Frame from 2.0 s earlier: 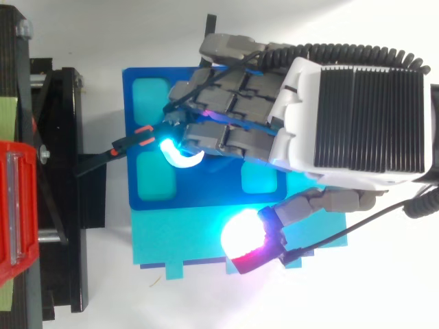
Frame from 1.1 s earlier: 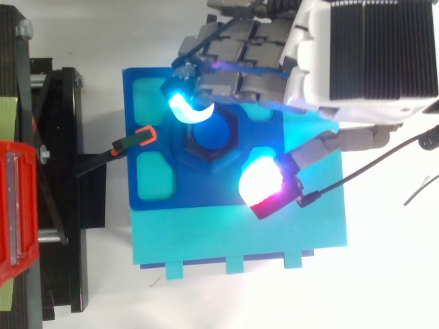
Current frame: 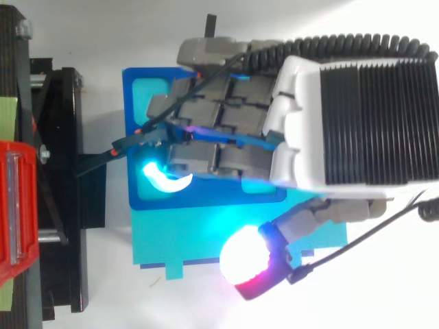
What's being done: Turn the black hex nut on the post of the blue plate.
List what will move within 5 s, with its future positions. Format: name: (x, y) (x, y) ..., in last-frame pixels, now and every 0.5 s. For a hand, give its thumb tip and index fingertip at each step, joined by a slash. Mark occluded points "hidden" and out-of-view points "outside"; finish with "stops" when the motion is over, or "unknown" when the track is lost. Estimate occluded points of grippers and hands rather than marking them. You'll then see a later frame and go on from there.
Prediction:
five-fingered robot hand: (241, 258)/(165, 178) (237, 306)/(158, 225) (252, 271)/(184, 199) (250, 257)/(180, 186) (237, 246)/(168, 178) (232, 238)/(162, 172) (237, 228)/(167, 163) (245, 206)/(173, 142) (251, 172)/(179, 108) (247, 178)/(176, 112) (239, 211)/(167, 146)

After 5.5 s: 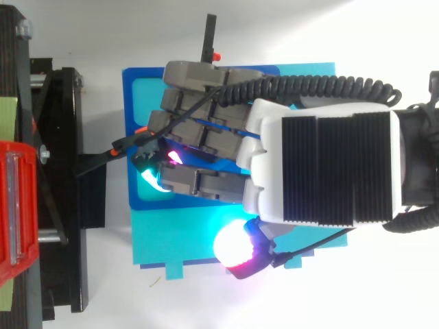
black hex nut: (211, 134) (211, 134) (211, 134) (211, 134) (211, 134) (211, 134) (211, 134) (211, 134) (211, 132) (211, 127) (211, 121)
blue plate with post: (204, 137) (204, 137) (204, 137) (204, 137) (204, 137) (204, 137) (204, 137) (204, 137) (205, 136) (205, 132) (206, 127)
five-fingered robot hand: (230, 245)/(157, 179) (240, 219)/(166, 155) (250, 194)/(174, 131) (258, 173)/(182, 112) (259, 170)/(185, 108) (218, 215)/(145, 151) (214, 244)/(145, 184) (222, 235)/(157, 177) (232, 219)/(166, 167) (238, 203)/(170, 157) (240, 191)/(171, 148)

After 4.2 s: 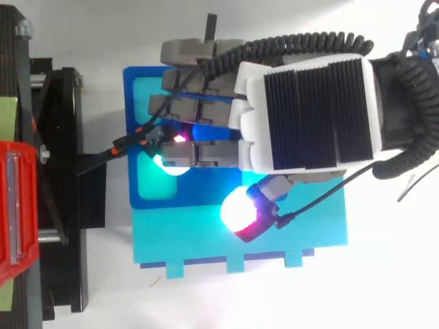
black hex nut: (211, 132) (211, 125) (211, 118) (211, 119) (211, 126) (211, 134) stops
blue plate with post: (205, 136) (205, 130) (206, 125) (205, 126) (205, 132) (204, 137) stops
five-fingered robot hand: (236, 210)/(169, 162) (239, 198)/(170, 153) (241, 186)/(171, 144) (239, 186)/(170, 144) (235, 186)/(168, 139) (231, 182)/(167, 126) (241, 164)/(176, 110) (234, 167)/(168, 110) (226, 170)/(160, 110) (224, 186)/(159, 125) (224, 213)/(161, 150)

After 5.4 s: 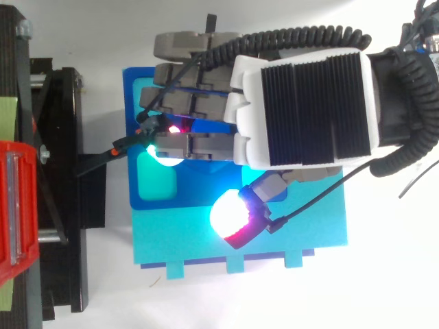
five-fingered robot hand: (226, 215)/(164, 153) (228, 202)/(165, 141) (235, 186)/(167, 126) (240, 172)/(175, 112) (242, 171)/(180, 109) (230, 188)/(170, 122) (210, 211)/(149, 141) (209, 217)/(149, 147) (218, 213)/(159, 146) (227, 197)/(168, 133) (238, 170)/(179, 108)

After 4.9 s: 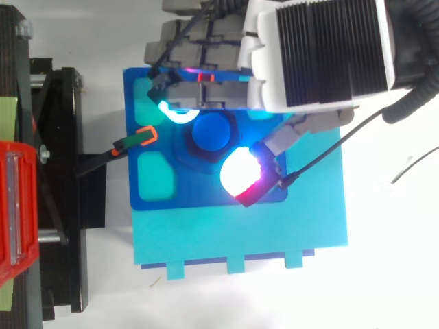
five-fingered robot hand: (237, 173)/(177, 111) (243, 160)/(185, 97) (226, 184)/(166, 113) (213, 210)/(153, 137) (209, 224)/(151, 152) (209, 225)/(151, 155) (209, 223)/(150, 153) (210, 227)/(152, 158) (214, 227)/(157, 159) (220, 211)/(162, 146) (229, 187)/(170, 125)

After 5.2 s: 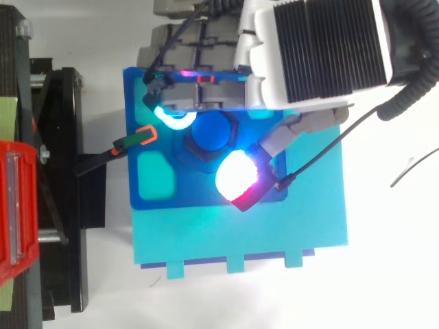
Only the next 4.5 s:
five-fingered robot hand: (233, 177)/(173, 117) (224, 178)/(161, 111) (216, 186)/(139, 122) (217, 189)/(134, 141) (221, 185)/(141, 142) (223, 183)/(146, 144) (226, 182)/(151, 143) (228, 184)/(158, 142) (228, 184)/(160, 141) (228, 184)/(161, 141)

